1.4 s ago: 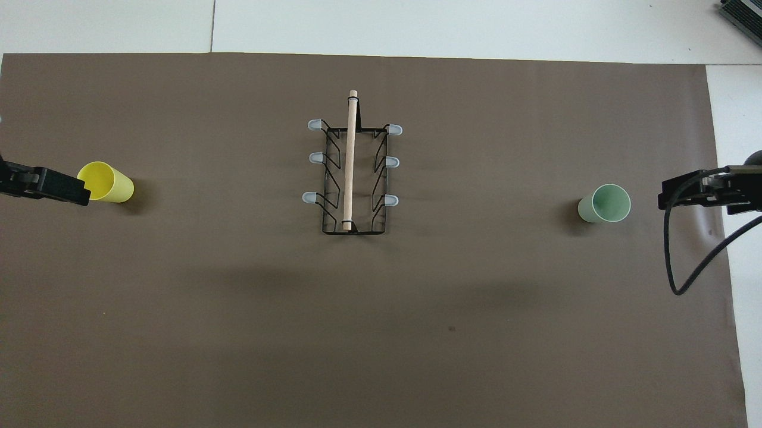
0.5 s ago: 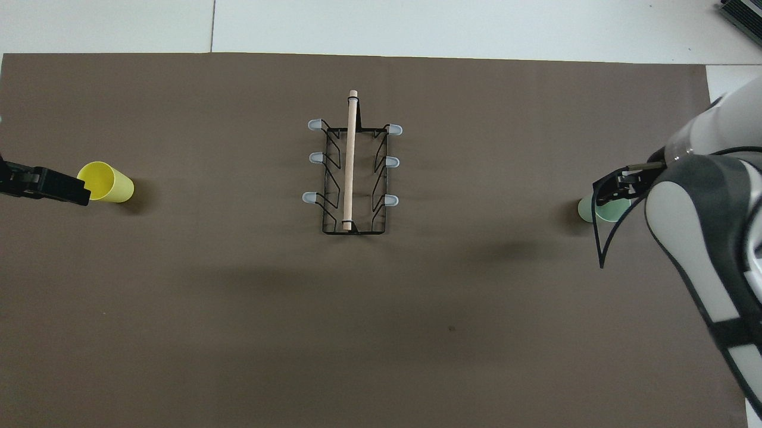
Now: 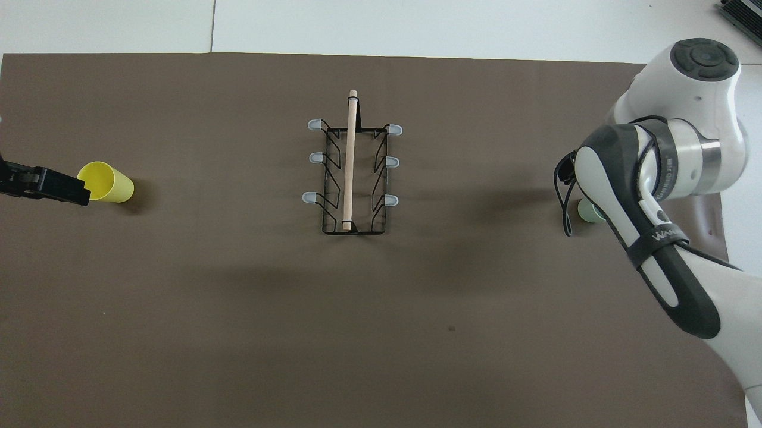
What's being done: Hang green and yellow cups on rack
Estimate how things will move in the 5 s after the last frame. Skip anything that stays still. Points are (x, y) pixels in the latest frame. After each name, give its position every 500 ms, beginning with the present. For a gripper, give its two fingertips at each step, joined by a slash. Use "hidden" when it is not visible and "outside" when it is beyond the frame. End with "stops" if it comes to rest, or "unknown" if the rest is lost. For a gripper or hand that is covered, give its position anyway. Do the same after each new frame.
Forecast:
pale green cup: (605, 204) (607, 204) (610, 204) (611, 204) (611, 204) (617, 201) (620, 190) (607, 177) (554, 167) (511, 152) (485, 148)
robot's left gripper: (81, 197)/(17, 189) (81, 197)/(17, 189) (81, 196)/(17, 189) (78, 193)/(14, 186) (39, 184)/outside (20, 153)/outside (27, 142)/outside (20, 146)/(10, 190) (31, 162)/(31, 205) (45, 168)/(50, 210) (49, 173)/(60, 213)
robot's right gripper: (609, 162)/(567, 176) (592, 163)/(569, 198) (597, 171)/(590, 212) (595, 182)/(594, 223) (601, 186)/(608, 226) (616, 185)/(623, 215) (621, 172)/(620, 203) (602, 167)/(588, 196) (562, 164)/(543, 191) (518, 149)/(497, 171) (483, 142)/(465, 159)

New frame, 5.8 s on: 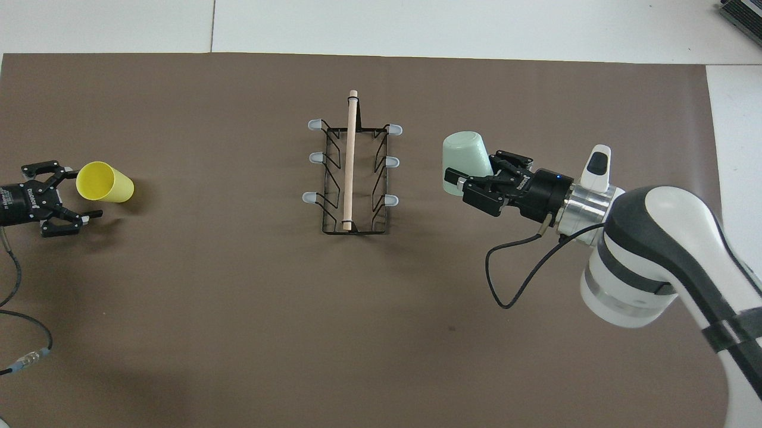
yellow cup: (105, 183) (106, 182) (106, 176) (94, 161) (85, 140) (118, 145) (194, 156) (268, 162) (275, 162) (282, 165) (289, 174)
pale green cup: (467, 163) (409, 187) (403, 187) (401, 188) (393, 188) (392, 191) (392, 201) stops
robot's left gripper: (94, 171)/(110, 207) (109, 167)/(125, 203) (113, 164)/(125, 190) (94, 139)/(104, 170) (90, 123)/(91, 156) (119, 121)/(105, 154) (189, 132)/(163, 159) (265, 133)/(239, 156) (285, 132)/(257, 153) (295, 146)/(264, 163) (301, 155)/(270, 173)
robot's right gripper: (431, 171)/(412, 186) (410, 176)/(388, 193) (405, 175)/(382, 196) (398, 177)/(375, 201) (395, 175)/(372, 198) (394, 176)/(372, 199) (403, 174)/(371, 207) (420, 163)/(384, 196) (467, 139)/(434, 177) (515, 123)/(491, 167) (547, 130)/(528, 176)

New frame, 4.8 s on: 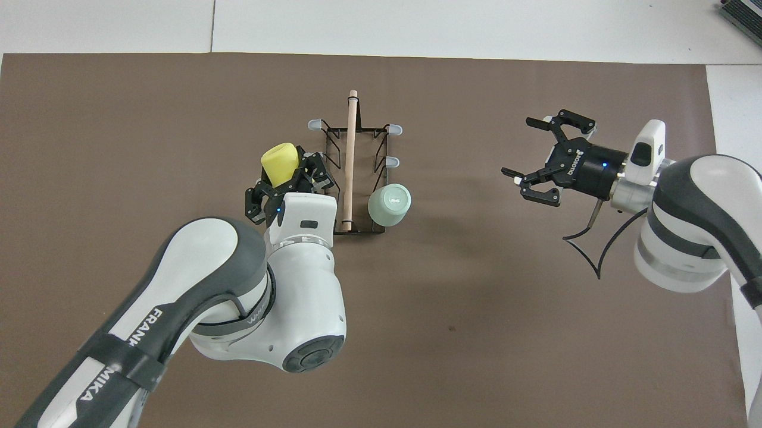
yellow cup: (285, 168) (300, 187) (313, 198) stops
robot's left gripper: (298, 151)/(268, 169) (309, 164)/(279, 181) (322, 169)/(279, 193) (306, 147)/(260, 172) (275, 133)/(222, 149) (225, 134)/(167, 137) (162, 160)/(103, 159) (111, 172)/(47, 170) (65, 190)/(0, 180) (85, 200)/(20, 192) (90, 206)/(24, 202)
robot's right gripper: (540, 127)/(520, 172) (577, 137)/(555, 182) (604, 145)/(567, 182) (647, 161)/(591, 177) (692, 197)/(627, 197) (701, 204)/(638, 200) (713, 203)/(648, 201) (713, 203)/(648, 201) (713, 203)/(648, 201) (713, 203)/(648, 201) (695, 205)/(633, 202)

